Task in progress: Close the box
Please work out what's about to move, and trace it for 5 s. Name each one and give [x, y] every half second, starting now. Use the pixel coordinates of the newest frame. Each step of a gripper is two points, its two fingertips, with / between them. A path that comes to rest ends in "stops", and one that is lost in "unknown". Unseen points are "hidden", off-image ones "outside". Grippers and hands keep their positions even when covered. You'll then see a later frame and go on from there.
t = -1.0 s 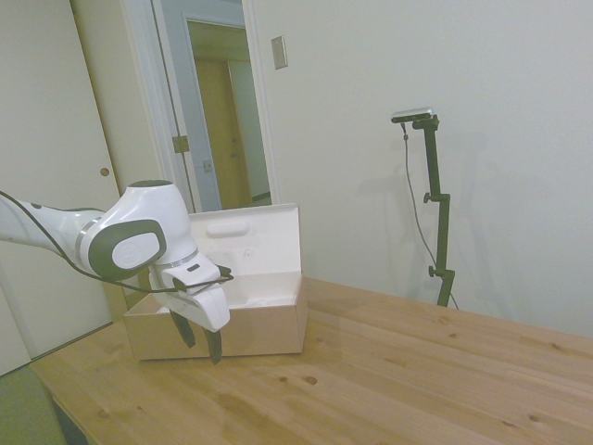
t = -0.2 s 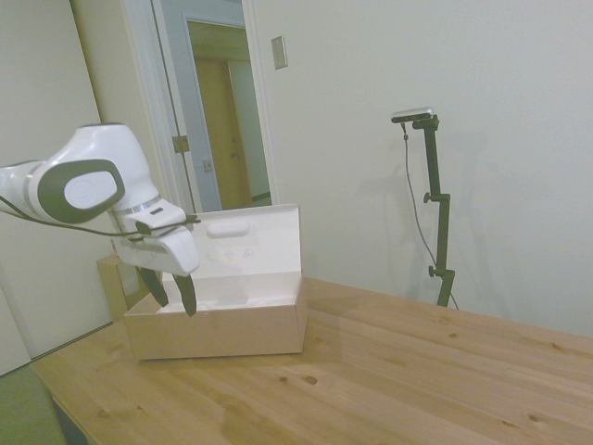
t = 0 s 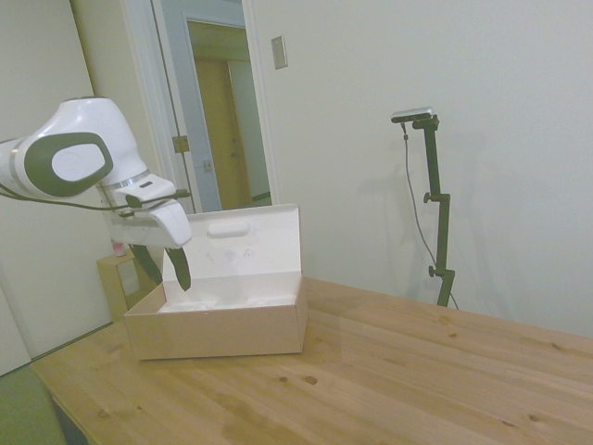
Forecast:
gripper: [188, 286]/[161, 281] [168, 222]/[141, 222] [206, 184]/[179, 191] [226, 167]/[199, 177] [246, 171]/[220, 179] [263, 180]/[237, 188] [274, 194]/[249, 201] [279, 195]/[253, 202] [283, 201]/[258, 206] [283, 204]/[258, 209] [277, 201]/[252, 206]

